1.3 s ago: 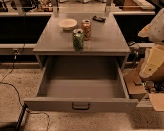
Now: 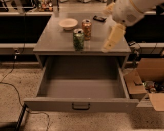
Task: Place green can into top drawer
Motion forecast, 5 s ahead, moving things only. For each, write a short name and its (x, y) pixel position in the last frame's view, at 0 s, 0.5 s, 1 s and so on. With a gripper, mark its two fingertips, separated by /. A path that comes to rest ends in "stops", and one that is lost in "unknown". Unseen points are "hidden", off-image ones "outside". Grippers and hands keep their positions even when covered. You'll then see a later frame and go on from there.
green can: (78, 40) (78, 40) (78, 40) (78, 40) (78, 40) (78, 40) (78, 40) (78, 40) (78, 39) (81, 40) (83, 51)
robot gripper: (105, 50)/(104, 12) (96, 48)/(97, 13) (88, 47)/(90, 13) (80, 47)/(85, 16) (75, 48)/(84, 21) (74, 47)/(85, 24) (72, 47)/(85, 26) (72, 41)/(81, 30) (72, 39)/(80, 31) (76, 40)/(83, 31) (78, 53)/(83, 40)

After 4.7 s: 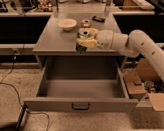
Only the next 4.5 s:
green can: (83, 41) (86, 57) (90, 65) (93, 69) (98, 74) (102, 78) (103, 80) (102, 80) (102, 81) (101, 83)
robot gripper: (78, 41)/(84, 30) (81, 59)/(84, 46) (86, 68)/(87, 54) (89, 71)/(91, 59) (94, 76)/(95, 64) (99, 80)/(100, 69) (100, 82)/(102, 71) (99, 82)/(101, 71) (99, 83)/(100, 71) (102, 89)/(102, 68)

